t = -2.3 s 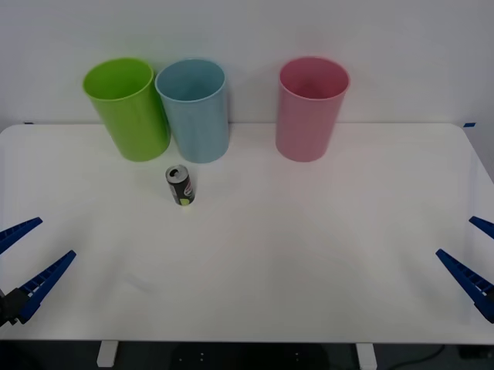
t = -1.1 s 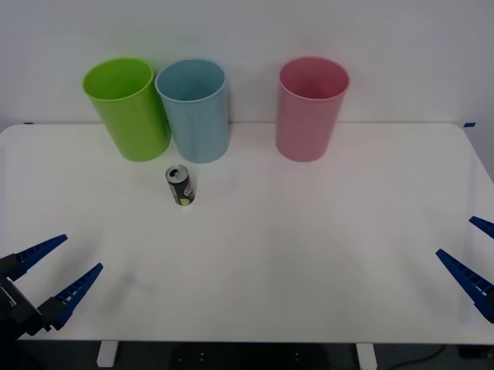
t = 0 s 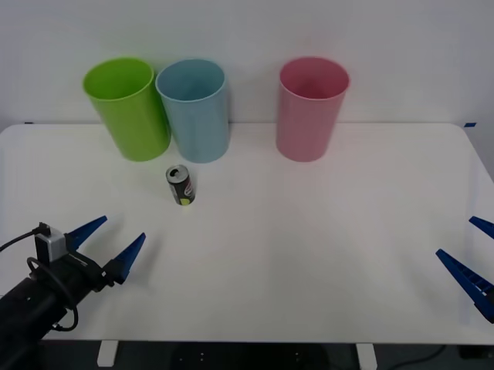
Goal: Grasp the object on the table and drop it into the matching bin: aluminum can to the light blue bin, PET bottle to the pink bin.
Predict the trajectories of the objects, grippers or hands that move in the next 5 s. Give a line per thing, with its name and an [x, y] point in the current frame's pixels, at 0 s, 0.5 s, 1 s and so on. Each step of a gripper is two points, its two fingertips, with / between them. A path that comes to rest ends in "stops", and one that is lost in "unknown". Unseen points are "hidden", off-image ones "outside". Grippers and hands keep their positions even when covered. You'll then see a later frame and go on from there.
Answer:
black Pepsi can: [181, 186] [181, 186] [181, 186] [181, 186] [181, 186] [181, 186] [180, 185] [176, 182] [173, 179] [159, 172] [148, 159]
robot's left gripper: [143, 235]/[108, 219] [161, 220]/[126, 206] [175, 208]/[141, 196] [191, 197]/[157, 187] [198, 188]/[162, 179] [205, 183]/[170, 175] [202, 182]/[175, 176] [192, 179]/[189, 179] [184, 175]/[182, 174] [168, 168]/[166, 167] [160, 153]/[157, 152]

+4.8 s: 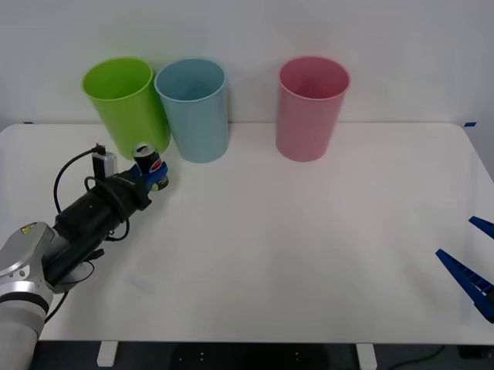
black Pepsi can: [151, 166] [142, 145] [127, 107] [128, 62] [136, 29] [164, 20] [180, 17] [185, 18] hidden hidden hidden
robot's left gripper: [162, 161]/[160, 160] [155, 139]/[152, 138] [142, 100]/[139, 99] [140, 52]/[138, 52] [151, 24]/[149, 23] [177, 15]/[174, 15] [194, 17]/[191, 17] [196, 18]/[192, 18] [210, 19]/[173, 14] [209, 21]/[168, 16] [194, 31]/[153, 26]

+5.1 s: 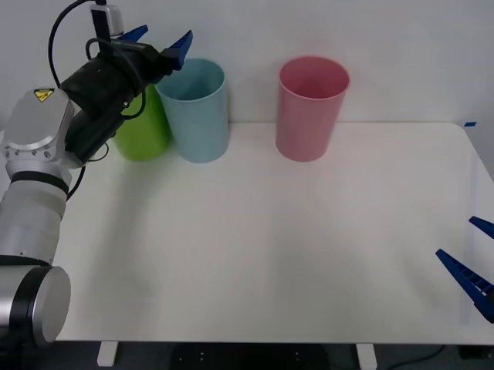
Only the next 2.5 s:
robot's left gripper: [190, 33]/[150, 28] [159, 59]/[119, 51] [120, 98]/[79, 83] [81, 144]/[41, 121] [51, 180]/[13, 154] [27, 216]/outside

